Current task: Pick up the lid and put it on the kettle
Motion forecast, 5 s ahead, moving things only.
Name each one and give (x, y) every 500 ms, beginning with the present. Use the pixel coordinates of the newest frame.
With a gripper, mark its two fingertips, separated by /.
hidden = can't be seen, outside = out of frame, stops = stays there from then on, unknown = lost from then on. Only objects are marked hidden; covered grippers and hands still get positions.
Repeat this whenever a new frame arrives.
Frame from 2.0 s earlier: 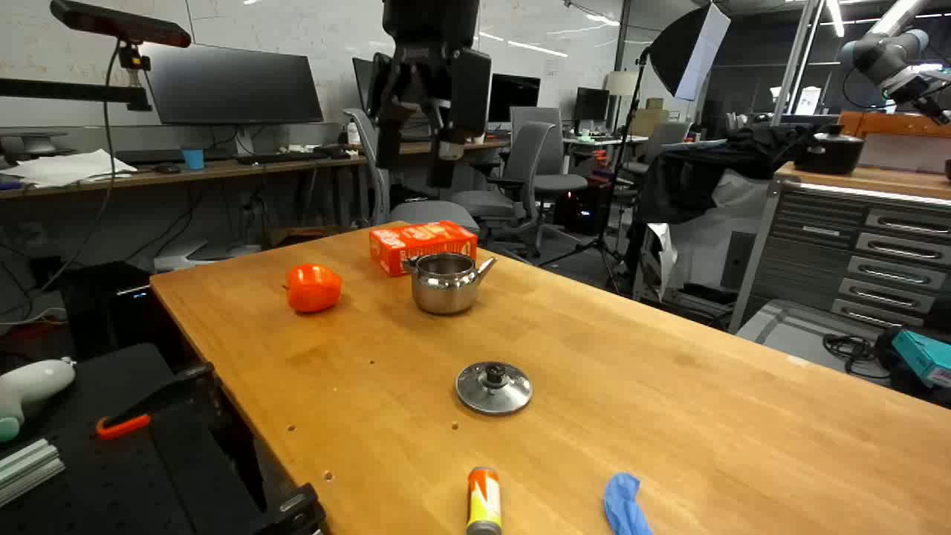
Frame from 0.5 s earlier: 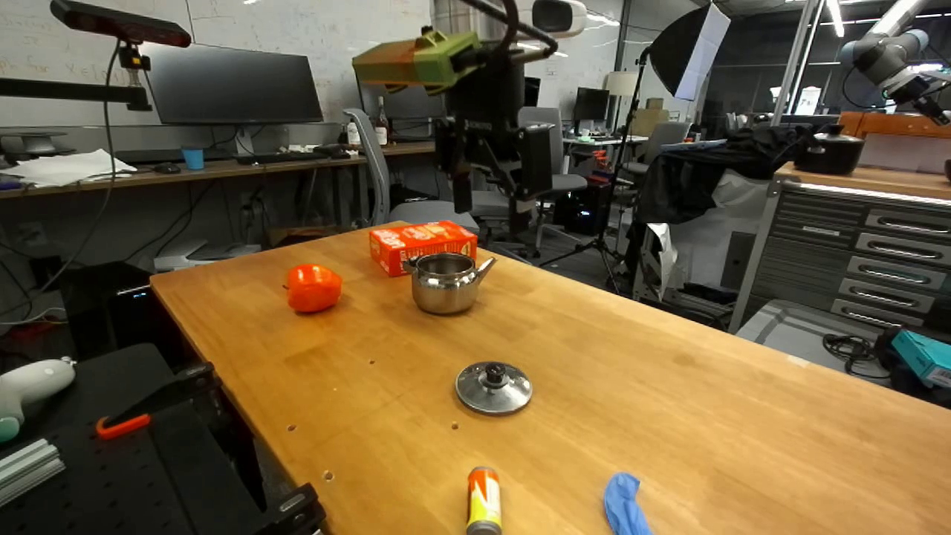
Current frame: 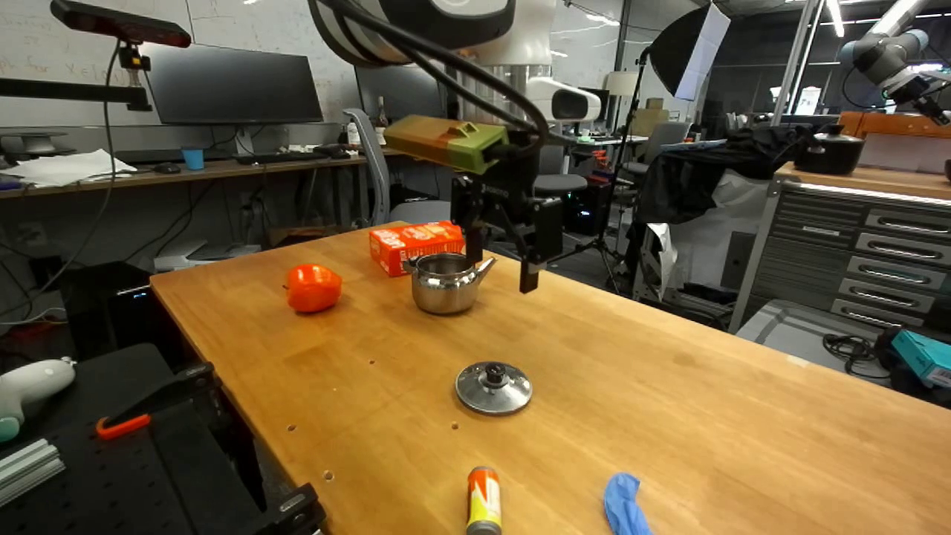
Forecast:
round metal lid with black knob: (493, 386) (493, 386) (493, 386) (493, 386) (493, 386) (490, 386) (488, 361) (479, 318) (466, 280) (462, 248) (456, 230)
gripper: (527, 289)/(476, 264) (543, 318)/(489, 291) (537, 364)/(483, 333) (521, 392)/(475, 365) (500, 385)/(483, 375) (496, 385)/(480, 375) (492, 361)/(475, 352) (487, 315)/(471, 308) (470, 276)/(455, 271) (467, 243)/(453, 240) (461, 224)/(447, 222)

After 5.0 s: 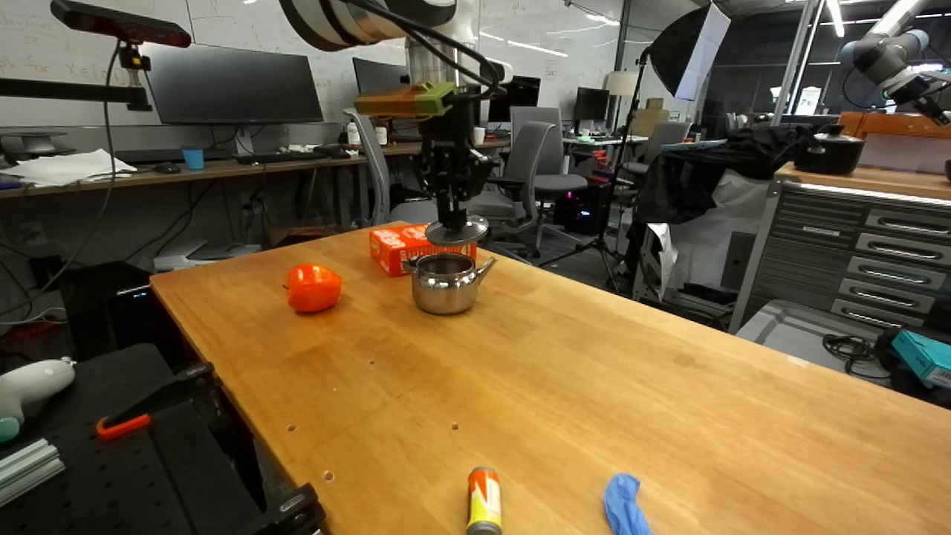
round metal lid with black knob: (456, 230) (453, 232) (447, 236) (447, 236) (446, 238) (447, 245) (448, 251) (447, 257) (443, 261) stops
gripper: (461, 224)/(447, 222) (458, 226)/(444, 225) (451, 230)/(438, 229) (450, 230)/(437, 229) (450, 231)/(436, 230) (450, 234)/(437, 233) (454, 240)/(441, 239) (455, 248)/(442, 247) (440, 256)/(426, 255) (443, 258)/(428, 257) (452, 262)/(434, 259)

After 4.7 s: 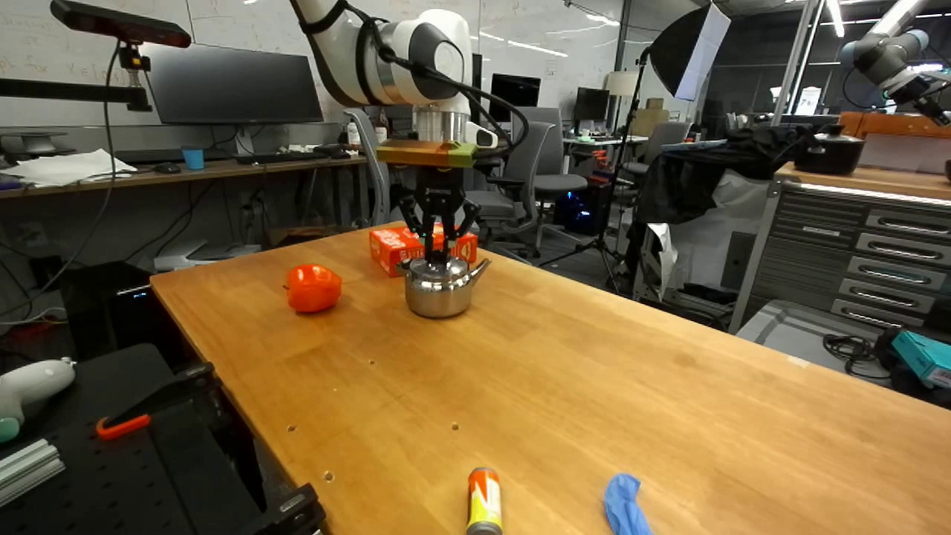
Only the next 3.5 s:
gripper: (446, 260)/(431, 259) (457, 262)/(429, 258) (460, 262)/(425, 257) (460, 262)/(425, 257) (466, 257)/(419, 250) (443, 253)/(402, 240) stops

